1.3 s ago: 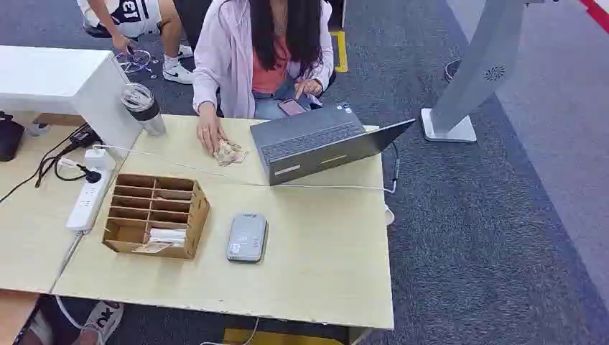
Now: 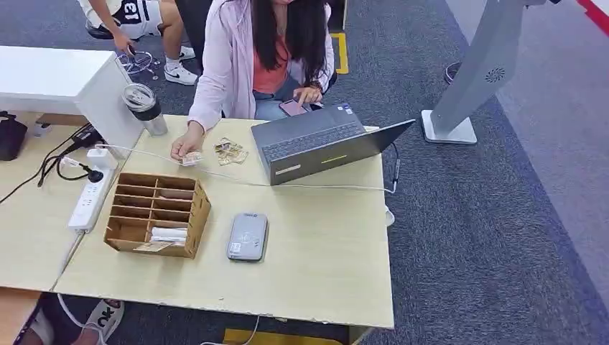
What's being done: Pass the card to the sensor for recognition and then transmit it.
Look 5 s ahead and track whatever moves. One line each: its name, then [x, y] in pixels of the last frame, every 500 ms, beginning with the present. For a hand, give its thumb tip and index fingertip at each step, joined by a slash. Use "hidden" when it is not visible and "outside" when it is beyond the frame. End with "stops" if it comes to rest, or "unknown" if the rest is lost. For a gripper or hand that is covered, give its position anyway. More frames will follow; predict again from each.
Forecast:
yellow patterned card: [191, 158] [158, 145] [124, 132] [90, 118] [60, 146] [59, 145] [88, 148] [167, 154] [225, 175] [239, 205] [230, 199]
left robot hand: outside outside outside [59, 152]/[16, 91] [54, 157]/[30, 112] [50, 151]/[41, 139] [77, 154]/[66, 140] [156, 157]/[150, 145] [214, 178]/[212, 167] [229, 209]/[227, 195] [221, 203]/[220, 190]
woman's left hand (as seen in image): [193, 152]/[181, 159] [161, 139]/[155, 145] [130, 125]/[129, 131] [98, 111]/[103, 117] [73, 136]/[69, 140] [101, 132]/[101, 139] [164, 127]/[168, 134] [186, 127]/[190, 135] stops
woman's right hand (as seen in image): [294, 94]/[300, 105] [292, 92]/[297, 102] [290, 89]/[293, 100] [288, 87]/[290, 97] [289, 89]/[291, 100] [288, 88]/[289, 99] [285, 89]/[284, 100] [288, 87]/[290, 98] [296, 86]/[300, 92] [299, 93]/[304, 100] [299, 96]/[304, 105]
background person's hand: [134, 46]/[129, 54] [131, 47]/[126, 56] [127, 48]/[122, 57] [124, 50]/[119, 58] [122, 49]/[117, 56] [130, 47]/[125, 55] [134, 45]/[129, 54] stops

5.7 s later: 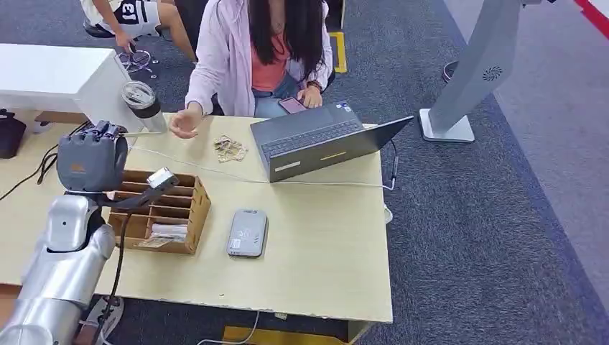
yellow patterned card: [140, 134] [166, 137] [193, 139] [209, 142] [209, 145] stops
left robot hand: [123, 139]/[120, 129] [123, 152]/[115, 125] [124, 165]/[110, 121] [133, 184]/[117, 130] [155, 213]/[144, 158] [177, 241]/[171, 186] [171, 261]/[161, 205] [155, 261]/[139, 207] [153, 258]/[136, 205] [155, 255]/[138, 204] [156, 251]/[142, 207]
woman's left hand (as seen in image): [172, 120]/[174, 132] [182, 125]/[182, 135] [192, 130]/[189, 138] [199, 134]/[194, 140] [203, 137]/[194, 144] [206, 140]/[194, 147] stops

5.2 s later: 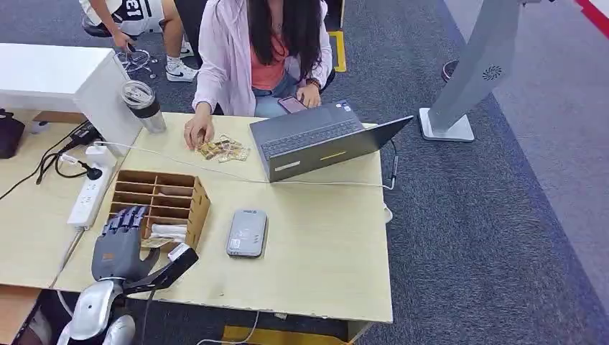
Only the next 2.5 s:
tan printed card: [152, 244] [155, 239] [152, 232] [127, 188] [102, 145] [76, 101]
left robot hand: [156, 250]/[144, 209] [153, 243]/[147, 230] [149, 235]/[146, 222] [122, 191]/[118, 177] [95, 146]/[90, 132] [68, 101]/[62, 88]
woman's left hand (as seen in image): [207, 141]/[195, 147] [207, 141]/[196, 147] [207, 141]/[196, 147] [182, 123]/[173, 135] [157, 104]/[150, 123] [132, 86]/[127, 111]

